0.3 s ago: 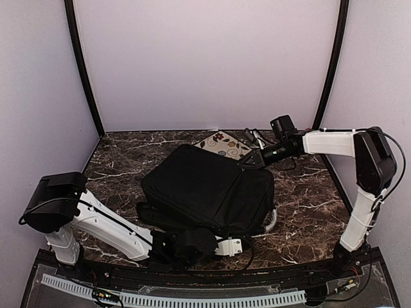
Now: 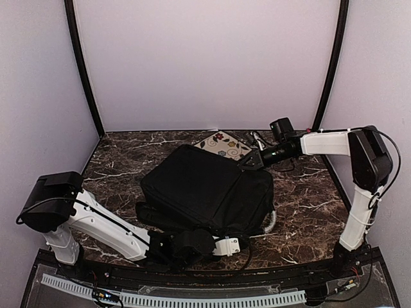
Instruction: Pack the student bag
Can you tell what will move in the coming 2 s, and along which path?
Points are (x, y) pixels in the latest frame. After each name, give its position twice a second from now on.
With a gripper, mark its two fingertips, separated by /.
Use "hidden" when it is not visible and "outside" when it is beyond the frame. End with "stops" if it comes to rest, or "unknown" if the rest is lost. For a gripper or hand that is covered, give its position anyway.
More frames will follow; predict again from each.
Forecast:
left gripper: (245, 237)/(246, 243) (236, 228)/(242, 243) (163, 155)/(160, 171) (150, 151)/(148, 167) (143, 149)/(142, 165)
right gripper: (238, 165)/(240, 167) (255, 137)/(259, 141) (292, 121)/(305, 136) (301, 131)/(308, 146) (305, 137)/(310, 151)

